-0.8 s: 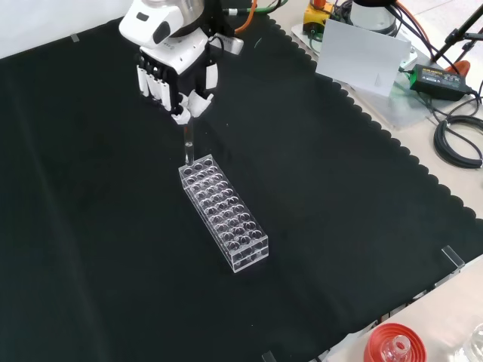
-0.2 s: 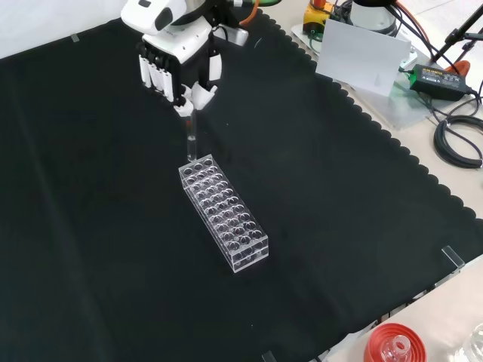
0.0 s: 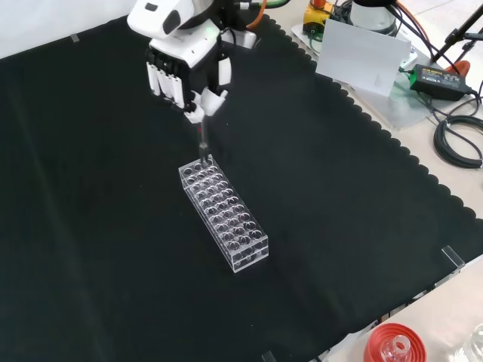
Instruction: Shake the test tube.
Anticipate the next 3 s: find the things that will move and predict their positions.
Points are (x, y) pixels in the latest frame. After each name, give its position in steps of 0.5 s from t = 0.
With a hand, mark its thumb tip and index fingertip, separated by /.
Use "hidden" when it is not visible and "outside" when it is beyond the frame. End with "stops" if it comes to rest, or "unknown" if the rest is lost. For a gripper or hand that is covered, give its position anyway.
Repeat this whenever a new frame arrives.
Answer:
clear test tube: (202, 140) (226, 156) (221, 153) (217, 150) (214, 150) (193, 140) (176, 128)
white robot hand: (207, 112)/(198, 119) (229, 124)/(221, 132) (225, 122)/(217, 131) (221, 121)/(213, 129) (218, 122)/(210, 130) (198, 116)/(190, 123) (180, 105)/(173, 111)

